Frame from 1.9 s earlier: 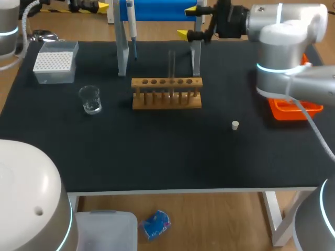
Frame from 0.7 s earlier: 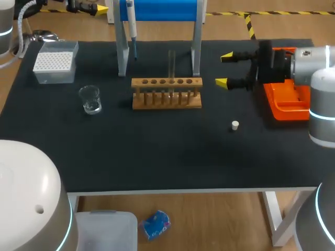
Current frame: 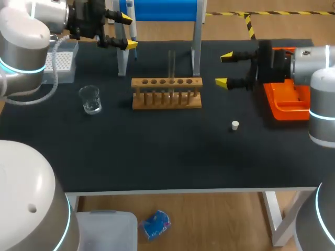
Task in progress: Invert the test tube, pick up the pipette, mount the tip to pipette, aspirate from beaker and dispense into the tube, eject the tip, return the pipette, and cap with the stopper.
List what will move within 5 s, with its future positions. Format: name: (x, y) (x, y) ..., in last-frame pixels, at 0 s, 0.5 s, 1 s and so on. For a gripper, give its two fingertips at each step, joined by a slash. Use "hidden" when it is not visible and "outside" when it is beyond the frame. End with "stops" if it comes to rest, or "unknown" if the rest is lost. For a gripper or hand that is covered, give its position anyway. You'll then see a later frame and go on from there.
robot's left gripper: (132, 23)/(137, 42) (133, 24)/(138, 44) (142, 48)/(149, 65) (146, 47)/(154, 64) stops
robot's right gripper: (214, 80)/(219, 60) (214, 80)/(219, 60) (214, 80)/(219, 60) (214, 80)/(219, 60) (214, 80)/(219, 60) (237, 98)/(240, 79) (243, 109)/(246, 90) (240, 113)/(243, 94) (235, 123)/(239, 106) (233, 133)/(238, 116) (231, 133)/(236, 117)

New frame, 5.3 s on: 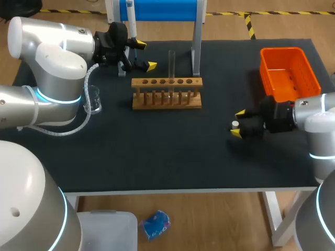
small white stopper: (235, 125) (235, 125) (235, 123) (234, 116) (228, 83) (215, 51) (198, 42) (183, 42) (167, 42) (170, 46) (171, 49)
robot's right gripper: (230, 132)/(234, 118) (230, 128)/(232, 121) (231, 125)/(232, 122) (231, 119)/(233, 115) (228, 81)/(229, 77) (205, 46)/(206, 42) (201, 42)/(202, 38) (180, 40)/(181, 36) (163, 43)/(163, 39) (166, 47)/(167, 44) (167, 49)/(168, 45)

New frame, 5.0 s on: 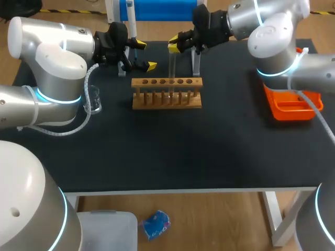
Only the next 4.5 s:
robot's right gripper: (167, 49)/(168, 45) (168, 48)/(169, 44) (168, 51)/(169, 47) (168, 55)/(169, 51) (166, 54)/(169, 40) (166, 45)/(167, 36) (166, 44)/(166, 44) (165, 47)/(165, 47) stops

